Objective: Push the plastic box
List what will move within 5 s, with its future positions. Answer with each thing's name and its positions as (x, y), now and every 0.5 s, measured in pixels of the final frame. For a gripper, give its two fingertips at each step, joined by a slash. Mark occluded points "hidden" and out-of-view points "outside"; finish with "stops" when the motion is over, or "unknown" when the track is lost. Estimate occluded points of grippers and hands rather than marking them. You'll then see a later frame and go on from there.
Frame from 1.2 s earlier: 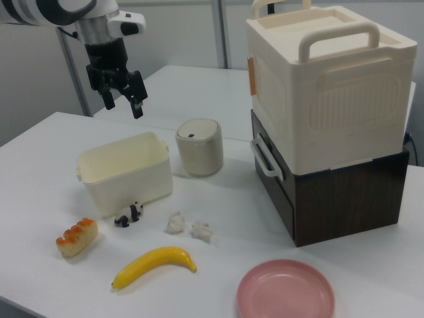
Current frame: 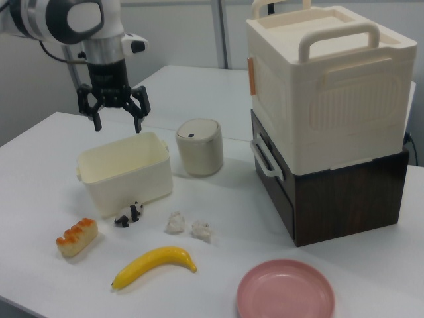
cream plastic box: (125, 173) (125, 173) (125, 173) (125, 173) (125, 173) (125, 173) (125, 173) (125, 172) (125, 171) (125, 166) (125, 161)
black robot gripper: (98, 131)/(138, 133) (104, 148)/(143, 146) (111, 166)/(147, 159) (117, 184)/(151, 172) (117, 187)/(151, 175) (116, 188)/(150, 176) (115, 189)/(149, 178) (117, 188)/(150, 178) (118, 187)/(152, 177) (119, 181)/(152, 171) (120, 174)/(152, 164)

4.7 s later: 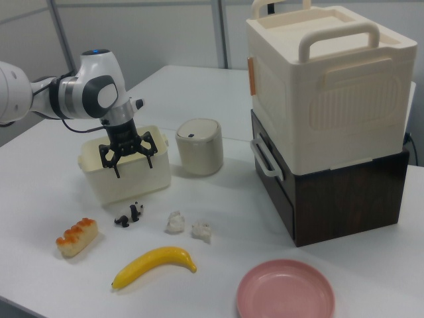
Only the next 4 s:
cream plastic box: (125, 164) (125, 159) (125, 155) stops
black robot gripper: (119, 178)/(152, 168) (121, 172)/(152, 162) (122, 166)/(152, 155) (122, 157)/(152, 146) (119, 130)/(153, 122) (116, 110)/(151, 108) (114, 112)/(145, 116) (112, 114)/(139, 123) (112, 114)/(138, 125)

